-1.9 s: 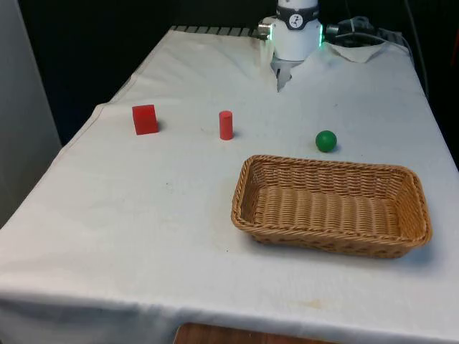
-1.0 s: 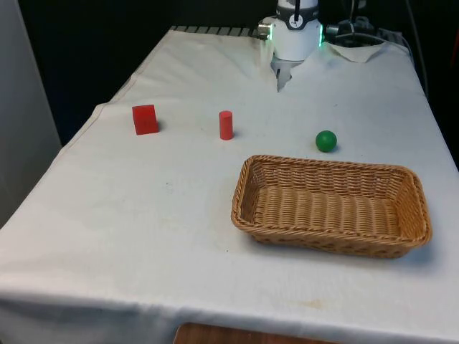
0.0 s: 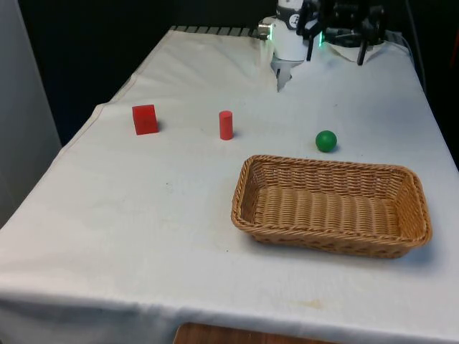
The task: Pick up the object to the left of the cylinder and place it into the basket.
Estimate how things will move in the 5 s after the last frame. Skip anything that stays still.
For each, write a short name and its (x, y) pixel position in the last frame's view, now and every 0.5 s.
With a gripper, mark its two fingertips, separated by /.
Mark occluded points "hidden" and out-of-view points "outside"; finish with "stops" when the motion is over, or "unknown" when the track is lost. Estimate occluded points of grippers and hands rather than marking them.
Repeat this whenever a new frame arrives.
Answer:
green ball: (326, 141) (326, 141) (326, 141) (326, 141) (326, 141) (326, 141) (326, 141) (326, 141) (324, 140) (322, 139) (327, 124)
black two-finger gripper: (308, 59)/(360, 64) (306, 81)/(356, 85) (305, 99)/(354, 101) (303, 117)/(350, 119) (301, 130)/(347, 133) (298, 138)/(344, 142) (297, 141)/(342, 145) (297, 143)/(341, 147) (302, 144)/(337, 147) (307, 145)/(334, 148) (313, 133)/(339, 134)

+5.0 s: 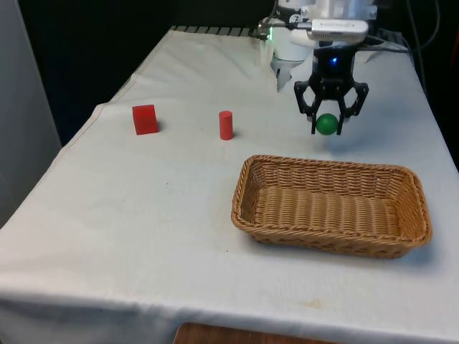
green ball: (327, 124) (332, 113) (333, 107) (332, 115) (329, 135) (324, 161) (319, 187) (320, 191) (321, 196) (316, 187) (315, 187)
black two-finger gripper: (313, 133)/(339, 134) (318, 123)/(344, 123) (318, 118)/(346, 118) (316, 127)/(346, 127) (312, 145)/(343, 147) (307, 170)/(338, 173) (302, 194)/(332, 199) (295, 194)/(339, 201) (289, 194)/(345, 204) (290, 187)/(347, 196) (289, 168)/(349, 178)

